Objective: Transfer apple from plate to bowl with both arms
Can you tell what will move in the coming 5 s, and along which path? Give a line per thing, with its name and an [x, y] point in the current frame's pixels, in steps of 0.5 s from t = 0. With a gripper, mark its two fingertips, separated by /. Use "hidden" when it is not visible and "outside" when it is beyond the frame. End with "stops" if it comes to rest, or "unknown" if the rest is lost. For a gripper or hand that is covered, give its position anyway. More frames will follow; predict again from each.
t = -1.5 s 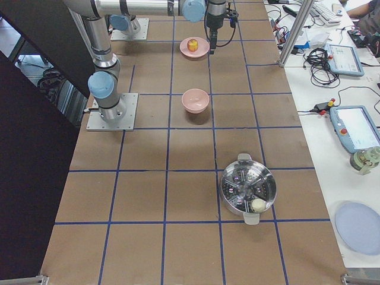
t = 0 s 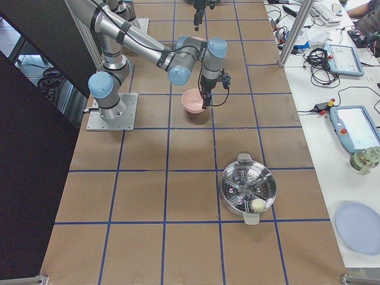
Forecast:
red-yellow apple: hidden hidden [192, 45] [193, 43] [195, 35] [198, 27] [196, 39] [196, 52] [197, 63] [198, 75] [199, 75]
pink bowl: [195, 101] [195, 101] [197, 98] [201, 89] [200, 82] [199, 75] stops
left gripper: [197, 31]/[199, 24] [192, 40]/[197, 35] [189, 47]/[197, 43] [190, 45]/[197, 41] [194, 38]/[198, 32] [199, 31]/[199, 24] [198, 42]/[198, 36] [198, 55]/[197, 49] [200, 66]/[197, 60] [201, 77]/[198, 71] [202, 75]/[198, 67]
right gripper: [205, 109]/[207, 104] [200, 112]/[202, 108] [199, 111]/[200, 107] [203, 102]/[204, 98] [202, 94]/[203, 90] [201, 86]/[201, 82] [208, 79]/[208, 75] [214, 74]/[214, 69] stops

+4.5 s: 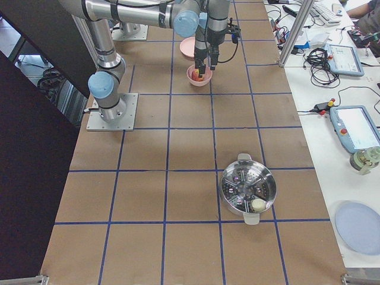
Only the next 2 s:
right gripper: [213, 70]/[213, 65] [213, 71]/[213, 66] [212, 67]/[212, 62] [211, 62]/[211, 57] [210, 57]/[210, 52]

